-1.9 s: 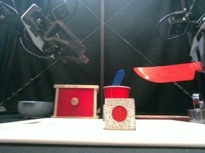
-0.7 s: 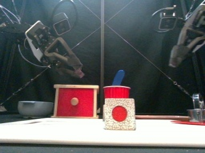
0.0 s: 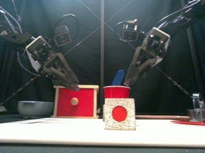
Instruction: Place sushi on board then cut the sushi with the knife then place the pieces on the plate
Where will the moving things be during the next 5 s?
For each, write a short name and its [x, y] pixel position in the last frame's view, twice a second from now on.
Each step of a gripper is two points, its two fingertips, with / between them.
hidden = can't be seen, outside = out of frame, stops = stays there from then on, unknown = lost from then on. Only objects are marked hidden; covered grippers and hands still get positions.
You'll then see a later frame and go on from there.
sushi piece with green centre: [111, 113] [111, 113] hidden hidden [121, 91] [139, 97] [149, 104] [152, 111] stops
left gripper: [78, 89]/[75, 90] [78, 91]/[74, 91] [77, 92]/[73, 93] [76, 93]/[72, 94] [75, 94]/[71, 95] stops
right gripper: [127, 86]/[125, 84] [111, 99]/[110, 96] [113, 104]/[112, 101] [114, 108]/[113, 106] [121, 90]/[120, 88] [139, 96]/[138, 95] [146, 99]/[144, 97] [146, 99]/[143, 97] [136, 101]/[134, 98] [124, 103]/[122, 98] [117, 112]/[116, 109]

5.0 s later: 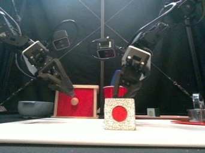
sushi piece with red centre: hidden [133, 98] [160, 98] [166, 107] [170, 113] stops
sushi piece with green centre: hidden hidden hidden hidden hidden hidden hidden hidden hidden [156, 94] [155, 106]
left gripper: [74, 96]/[71, 96] [74, 96]/[70, 97] [74, 97]/[70, 97] [74, 97]/[70, 97] [73, 97]/[70, 98] [72, 98]/[69, 99] [71, 99]/[68, 100] stops
right gripper: [117, 112]/[116, 109] [133, 99]/[131, 97] [161, 100]/[159, 98] [164, 106]/[162, 104] [156, 100]/[154, 98] [138, 100]/[136, 97] [120, 99]/[118, 96] [135, 97]/[133, 94] [149, 95]/[147, 93] [157, 95]/[155, 93] [155, 104]/[153, 102]

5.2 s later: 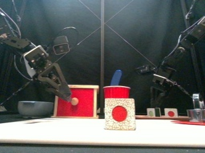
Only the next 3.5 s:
sushi piece with red centre: [120, 114] [120, 114] [120, 114] [120, 114] [120, 113] [148, 89] [166, 87] [175, 100]
right gripper: [154, 108]/[152, 106] [147, 95]/[144, 93] [133, 91]/[130, 89] [126, 101]/[123, 98] [120, 116]/[119, 111] [148, 91]/[146, 88] [166, 89]/[165, 87] [175, 102]/[173, 100]

